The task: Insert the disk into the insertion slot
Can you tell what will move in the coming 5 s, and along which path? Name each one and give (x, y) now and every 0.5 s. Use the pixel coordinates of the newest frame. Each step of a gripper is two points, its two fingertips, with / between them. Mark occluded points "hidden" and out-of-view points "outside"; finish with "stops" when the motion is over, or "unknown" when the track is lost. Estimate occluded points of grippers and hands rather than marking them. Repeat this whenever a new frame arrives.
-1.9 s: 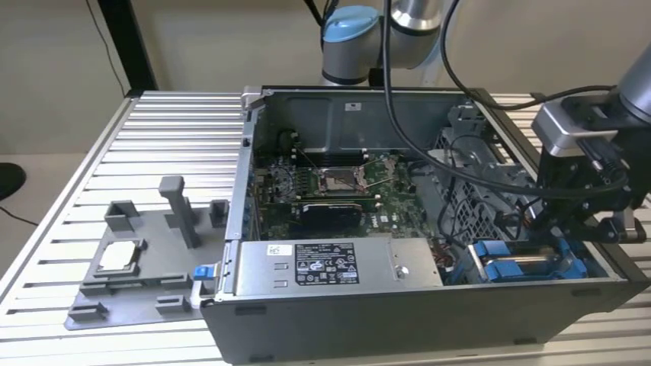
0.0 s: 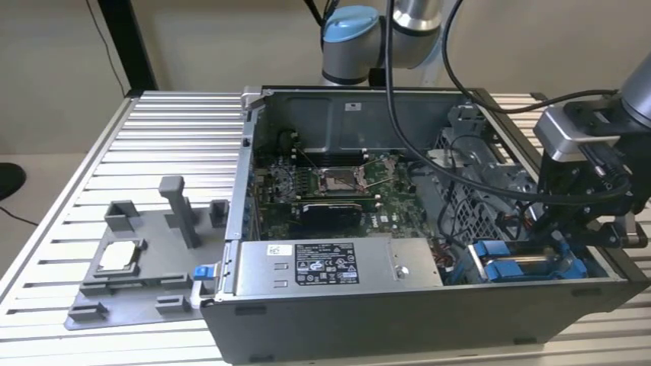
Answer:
gripper: (544, 235)/(544, 235) (544, 236)/(544, 236) (543, 236)/(543, 236) (543, 237)/(543, 237) (542, 238)/(542, 238) (541, 239)/(541, 239) (541, 240)/(541, 240) (541, 240)/(541, 240) (530, 204)/(567, 266) (539, 192)/(579, 254) (545, 188)/(586, 251)

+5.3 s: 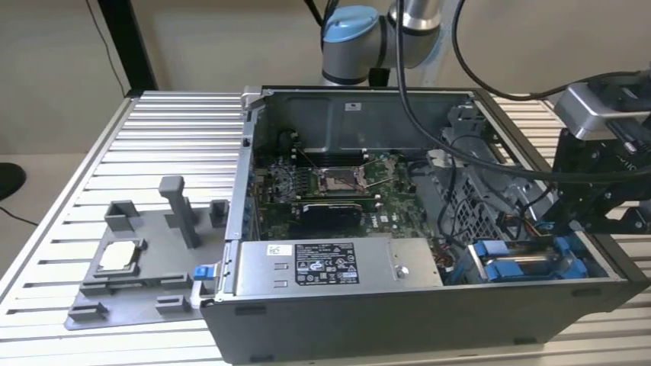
gripper: (548, 188)/(589, 251) (556, 187)/(599, 250) (566, 187)/(610, 249) (566, 187)/(607, 249) (567, 185)/(604, 247) (566, 181)/(599, 244) (572, 207)/(581, 224) (575, 217)/(575, 217) (567, 182)/(600, 244) (566, 182)/(599, 244) (563, 182)/(594, 243)

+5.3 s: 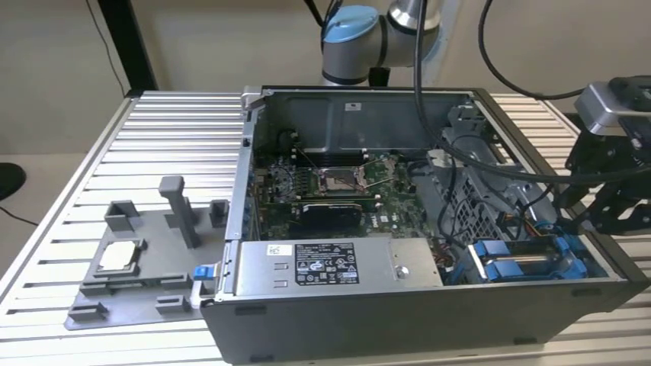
gripper: (561, 182)/(591, 243) (561, 182)/(590, 242) (562, 181)/(590, 242) (562, 180)/(589, 242) (564, 180)/(591, 243) (564, 182)/(591, 245) (563, 182)/(590, 245) (563, 182)/(589, 245) (568, 217)/(568, 217) (572, 210)/(572, 210) (563, 206)/(563, 206)

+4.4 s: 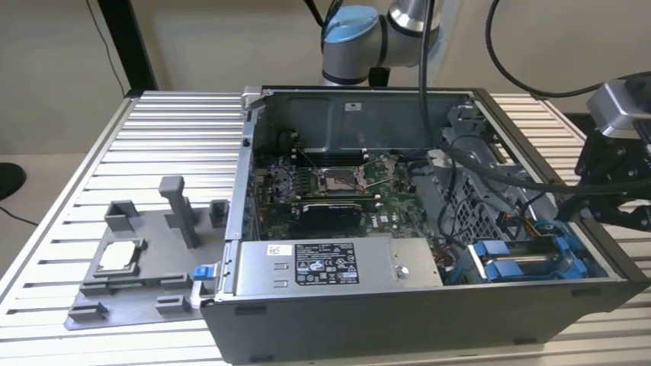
gripper: (571, 212)/(571, 212) (566, 206)/(566, 206) (552, 207)/(552, 207) (549, 212)/(549, 212) (548, 216)/(548, 216) (546, 220)/(546, 220) (542, 223)/(542, 223) (540, 225)/(540, 225) stops

